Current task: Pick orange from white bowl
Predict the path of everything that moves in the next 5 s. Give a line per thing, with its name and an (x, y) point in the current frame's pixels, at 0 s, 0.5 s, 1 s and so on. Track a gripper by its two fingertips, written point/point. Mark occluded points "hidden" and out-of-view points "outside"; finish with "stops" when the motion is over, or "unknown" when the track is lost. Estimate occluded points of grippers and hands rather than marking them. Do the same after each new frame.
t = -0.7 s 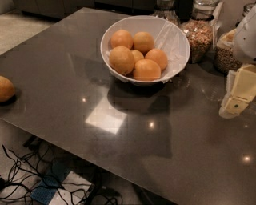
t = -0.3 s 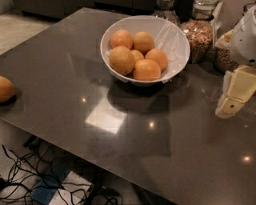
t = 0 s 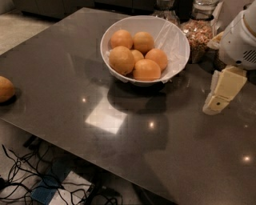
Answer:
robot gripper: (209, 111)/(208, 44) (183, 100)/(186, 35) (175, 96)/(179, 32) (161, 93)/(170, 33) (143, 84)/(162, 30) (134, 78)/(157, 30) (129, 76)/(152, 30) (126, 76)/(146, 33) (124, 76)/(139, 37) (123, 72)/(131, 44) (121, 71)/(128, 47)

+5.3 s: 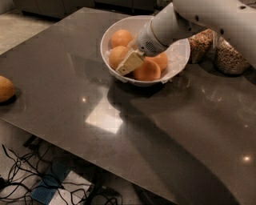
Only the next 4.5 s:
large orange: (122, 60) (122, 60) (121, 60) (121, 60) (121, 60) (121, 60) (121, 60) (123, 54) (130, 36) (137, 24)
robot gripper: (119, 72)/(128, 47) (118, 76)/(132, 44) (117, 75)/(130, 44) (116, 73)/(126, 46) (114, 70)/(122, 48) (115, 70)/(123, 48) (114, 70)/(122, 48) (117, 63)/(125, 41) (124, 45)/(132, 23) (130, 34)/(138, 12)

